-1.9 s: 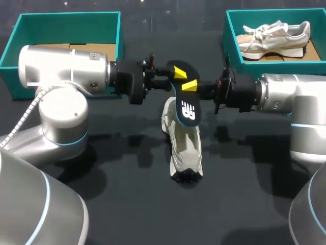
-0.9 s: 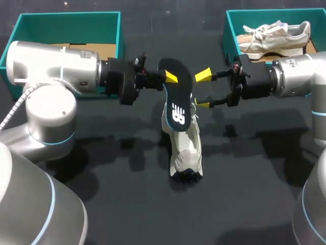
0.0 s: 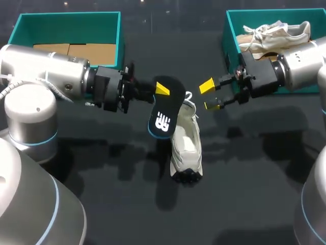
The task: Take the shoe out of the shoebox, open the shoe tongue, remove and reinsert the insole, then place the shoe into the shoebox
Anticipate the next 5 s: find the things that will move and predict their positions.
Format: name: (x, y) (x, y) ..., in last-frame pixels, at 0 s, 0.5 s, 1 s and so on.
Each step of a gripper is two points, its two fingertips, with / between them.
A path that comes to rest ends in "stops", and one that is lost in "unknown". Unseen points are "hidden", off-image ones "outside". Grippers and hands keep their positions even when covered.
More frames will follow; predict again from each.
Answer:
black insole with blue edge: (167, 106) (169, 111) (171, 117) (173, 122) (176, 129) (178, 135) (179, 133) (178, 134) (178, 135) (184, 136) (187, 139)
robot's left gripper: (168, 95)/(168, 97) (169, 108)/(168, 110) (172, 113)/(172, 115) (175, 118)/(175, 120) (176, 129)/(175, 131) (179, 137)/(178, 139) (180, 135)/(179, 137) (181, 135)/(181, 137) (181, 137)/(181, 139) (188, 139)/(187, 141) (191, 141)/(191, 143)
robot's right gripper: (200, 92)/(204, 106) (212, 117)/(216, 117) (216, 128)/(219, 121) (220, 139)/(223, 124) (220, 153)/(220, 133) (215, 160)/(214, 139) (215, 160)/(212, 136) (212, 164)/(210, 138) (206, 159)/(205, 135) stops

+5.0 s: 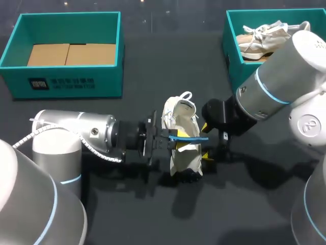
robot's left gripper: (191, 141)/(191, 143) (188, 141)/(188, 143) (186, 141)/(186, 143) (183, 140)/(184, 142) (184, 139)/(184, 141) (186, 134)/(186, 143) (193, 140)/(193, 142) (188, 141)/(188, 143) (188, 138)/(188, 142) (189, 141)/(189, 143) (186, 141)/(186, 143)

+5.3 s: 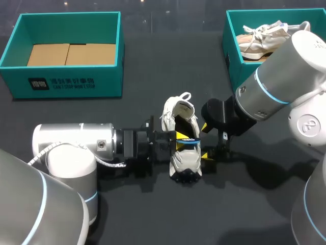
robot's left gripper: (188, 140)/(188, 142) (191, 139)/(191, 145) (187, 143)/(187, 145) (191, 138)/(190, 144) (188, 145)/(188, 147) (189, 143)/(189, 145) (188, 137)/(186, 147) (184, 138)/(181, 147) (173, 135)/(169, 144) (156, 132)/(156, 133) (153, 130)/(153, 130)
robot's right gripper: (204, 159)/(203, 135) (204, 159)/(203, 135) (204, 159)/(203, 135) (204, 159)/(203, 135) (204, 159)/(203, 135) (204, 159)/(203, 135) (204, 159)/(203, 135) (209, 157)/(210, 134) (234, 154)/(233, 131) (235, 154)/(235, 130) (248, 148)/(252, 126)

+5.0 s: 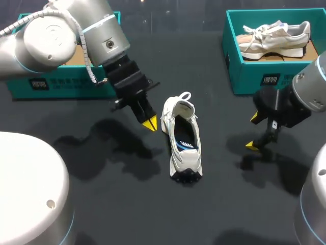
robot's left gripper: (153, 130)/(153, 130) (173, 122)/(173, 122) (179, 136)/(179, 136) (182, 142)/(182, 142) (184, 152)/(184, 152) (190, 156)/(190, 156) (184, 163)/(184, 163) (191, 160)/(191, 160) (184, 166)/(184, 166) (187, 158)/(187, 158) (186, 162)/(186, 162)

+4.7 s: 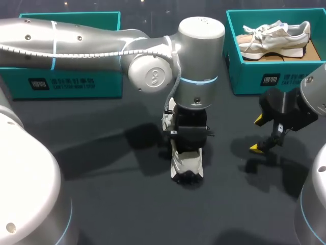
robot's left gripper: (185, 161)/(185, 161) (188, 158)/(188, 158) (187, 145)/(187, 145) (190, 138)/(181, 140) (197, 136)/(171, 140) (199, 133)/(171, 136) (200, 128)/(172, 131) (198, 118)/(172, 121) (193, 102)/(171, 105) (189, 95)/(178, 96) (189, 118)/(180, 119)

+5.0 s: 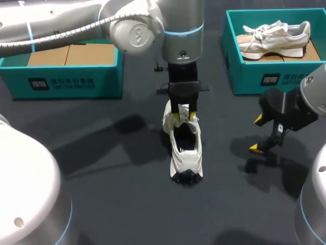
robot's left gripper: (189, 118)/(180, 119) (190, 115)/(181, 117) (192, 136)/(184, 137) (190, 120)/(174, 124) (196, 113)/(167, 122) (198, 114)/(179, 131) (197, 129)/(193, 154) (193, 138)/(203, 162) (191, 144)/(198, 168) (193, 154)/(198, 178) (191, 160)/(196, 182)

